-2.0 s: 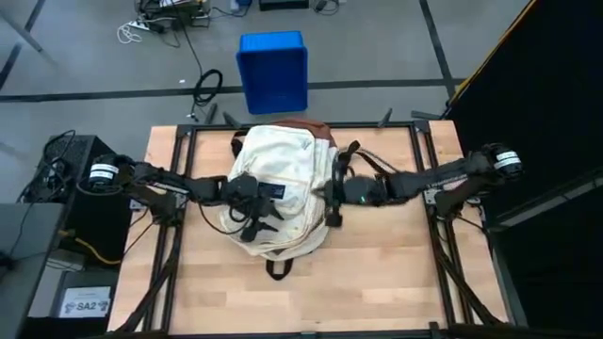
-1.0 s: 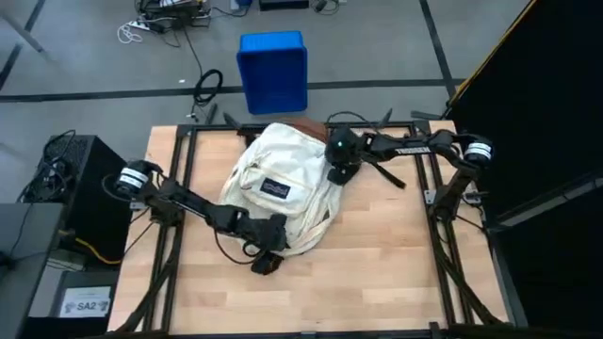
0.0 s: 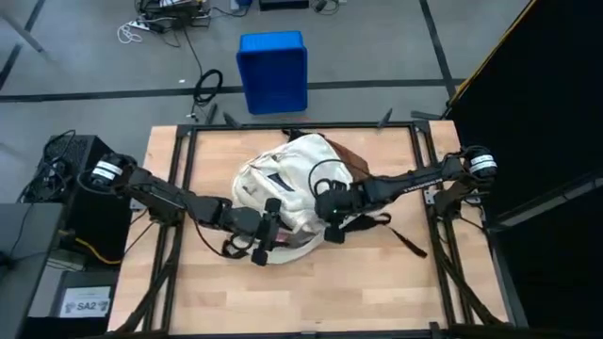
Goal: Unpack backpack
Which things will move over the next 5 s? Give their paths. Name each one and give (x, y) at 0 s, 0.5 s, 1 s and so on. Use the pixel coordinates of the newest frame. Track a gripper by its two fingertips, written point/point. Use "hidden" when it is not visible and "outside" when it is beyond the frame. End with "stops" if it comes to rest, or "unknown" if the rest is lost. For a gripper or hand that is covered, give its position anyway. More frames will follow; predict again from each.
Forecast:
white backpack with brown base: (301, 194) (300, 193) (299, 191) (299, 190) (297, 188) (289, 186) (286, 186) (285, 189) (284, 190) (284, 190) (283, 184)
left gripper: (293, 230)/(289, 245) (297, 231)/(294, 244) (302, 232)/(299, 244) (308, 235)/(306, 243) (311, 233)/(311, 237) (309, 232)/(309, 236) (304, 232)/(304, 236) (301, 236)/(301, 240) (300, 238)/(300, 242) (300, 238)/(300, 241) (295, 232)/(295, 236)
right gripper: (315, 205)/(316, 211) (316, 213)/(317, 220) (317, 221)/(318, 230) (313, 229)/(314, 237) (305, 231)/(305, 237) (301, 231)/(301, 236) (307, 231)/(307, 238) (305, 230)/(306, 239) (297, 231)/(299, 239) (296, 232)/(297, 238) (293, 228)/(293, 234)

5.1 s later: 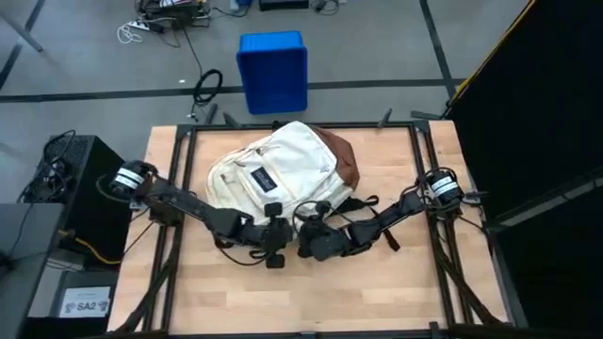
left gripper: (294, 231)/(294, 234) (292, 229)/(292, 238) (292, 228)/(291, 240) (292, 228)/(290, 240) (291, 227)/(289, 241) (291, 225)/(289, 239) (292, 224)/(290, 237) (292, 225)/(290, 235) (286, 230)/(286, 235) (281, 232)/(280, 236) (289, 233)/(288, 240)
right gripper: (293, 227)/(292, 233) (294, 220)/(291, 230) (294, 218)/(291, 227) (295, 217)/(292, 224) (295, 216)/(294, 220) (292, 214)/(291, 218) (290, 214)/(289, 218) (291, 216)/(290, 220) (296, 219)/(295, 222) stops

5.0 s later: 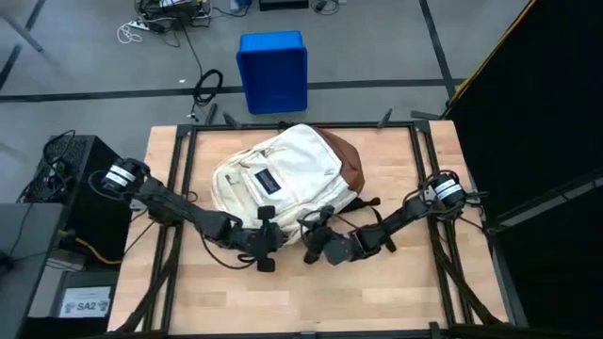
right gripper: (298, 220)/(297, 224) (297, 218)/(296, 221) (296, 220)/(295, 224) (302, 223)/(300, 233) (310, 226)/(306, 240) (312, 221)/(308, 234) (327, 218)/(323, 228) (327, 223)/(322, 231) (303, 223)/(302, 239) (293, 224)/(294, 240) (296, 230)/(296, 235)

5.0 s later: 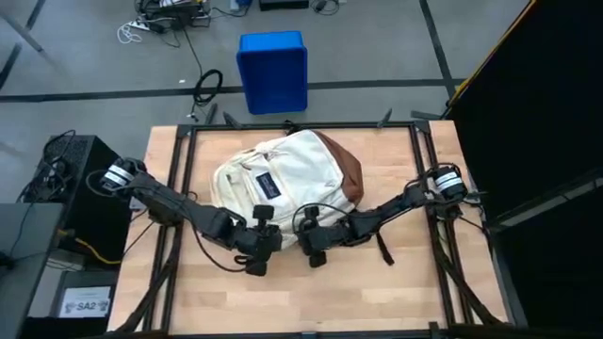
white backpack with brown base: (286, 190) (301, 193) (314, 193) (324, 196) (322, 197) (311, 194) (268, 191) (249, 193) (256, 193) (257, 192) (258, 188)
left gripper: (284, 235)/(283, 239) (271, 246)/(270, 250) (263, 242)/(263, 246) (260, 237)/(260, 242) (262, 239)/(262, 244) (262, 243)/(262, 247) (262, 249)/(262, 253) (272, 249)/(271, 254) (283, 253)/(282, 260) (287, 253)/(285, 260) (282, 251)/(281, 258)
right gripper: (296, 230)/(296, 235) (317, 233)/(317, 237) (328, 234)/(327, 238) (334, 242)/(333, 245) (342, 234)/(341, 238) (346, 204)/(345, 209) (319, 178)/(318, 182) (312, 202)/(312, 208) (291, 235)/(295, 252) (287, 237)/(291, 252) (291, 228)/(292, 234)

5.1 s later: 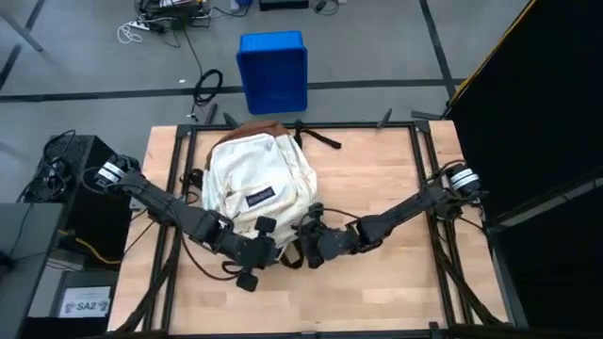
left gripper: (281, 250)/(280, 258) (264, 262)/(263, 267) (270, 259)/(269, 264) (281, 252)/(279, 257) (285, 245)/(283, 249) (285, 236)/(283, 241) (290, 228)/(288, 233) (296, 222)/(294, 227) (296, 222)/(294, 227) (297, 222)/(295, 227) (294, 230)/(291, 234)
right gripper: (292, 226)/(293, 231) (323, 210)/(321, 224) (313, 219)/(314, 238) (293, 235)/(297, 256) (288, 244)/(293, 263) (291, 248)/(297, 264) (292, 246)/(295, 263) (293, 245)/(296, 261) (295, 236)/(297, 251) (292, 238)/(295, 248) (289, 243)/(291, 248)

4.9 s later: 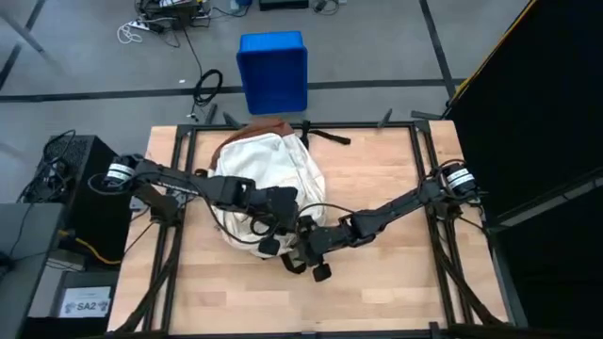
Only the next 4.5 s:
white backpack with brown base: (266, 187) (266, 187) (265, 187) (264, 183) (264, 175) stops
left gripper: (295, 230)/(292, 234) (283, 233)/(279, 239) (272, 241)/(267, 254) (265, 250)/(263, 265) (258, 233)/(258, 241) (254, 226)/(255, 234) (241, 240)/(241, 247) stops
right gripper: (289, 244)/(291, 250) (290, 237)/(291, 243) (290, 234)/(291, 241) (290, 233)/(291, 240) (286, 228)/(287, 238) (275, 214)/(277, 233) (275, 206)/(275, 226) (270, 210)/(273, 229) (258, 216)/(263, 236) (251, 218)/(258, 239)

